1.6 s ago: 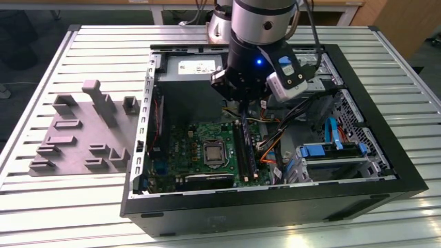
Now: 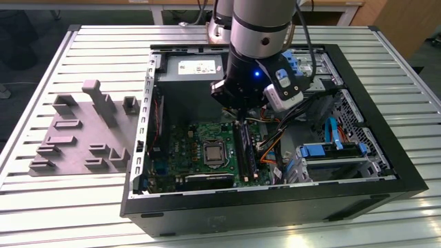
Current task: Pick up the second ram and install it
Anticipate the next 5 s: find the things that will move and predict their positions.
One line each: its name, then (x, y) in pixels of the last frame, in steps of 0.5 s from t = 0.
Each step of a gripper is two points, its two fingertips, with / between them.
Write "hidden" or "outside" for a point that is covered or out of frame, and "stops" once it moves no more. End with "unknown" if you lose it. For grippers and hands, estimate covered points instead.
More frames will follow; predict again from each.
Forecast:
black RAM stick: (242, 123) (241, 126) (241, 128) (241, 131) (241, 132) (241, 133) (241, 135) (241, 136) (241, 137) (240, 140) (240, 142)
gripper: (242, 124)/(240, 124) (242, 126)/(240, 126) (241, 129)/(240, 129) (241, 131)/(239, 131) (241, 133)/(240, 133) (241, 133)/(240, 133) (242, 134)/(240, 134) (242, 135)/(240, 135) (242, 137)/(240, 137) (242, 139)/(240, 139) (242, 142)/(240, 142)

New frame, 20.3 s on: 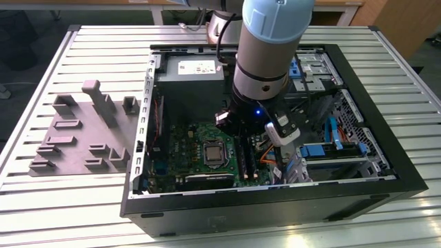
gripper: (243, 147)/(243, 147) (244, 143)/(243, 143) (245, 139)/(244, 139) (245, 139)/(244, 139) (245, 139)/(244, 139) (245, 139)/(244, 139) (246, 134)/(245, 134) (245, 134)/(245, 134) (239, 127)/(239, 127) (225, 111)/(225, 111) (209, 87)/(208, 87)

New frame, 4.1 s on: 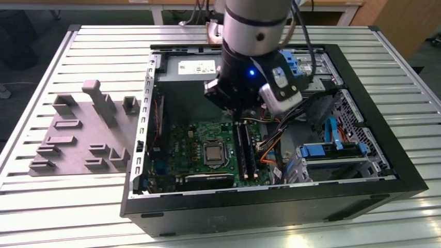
black RAM stick: (240, 150) (240, 150) (240, 150) (240, 150) (240, 150) hidden hidden hidden hidden (72, 149) (72, 149)
gripper: (237, 125)/(236, 125) (221, 107)/(221, 107) (206, 82)/(206, 82) (199, 67)/(199, 67) (197, 64)/(197, 64) stops

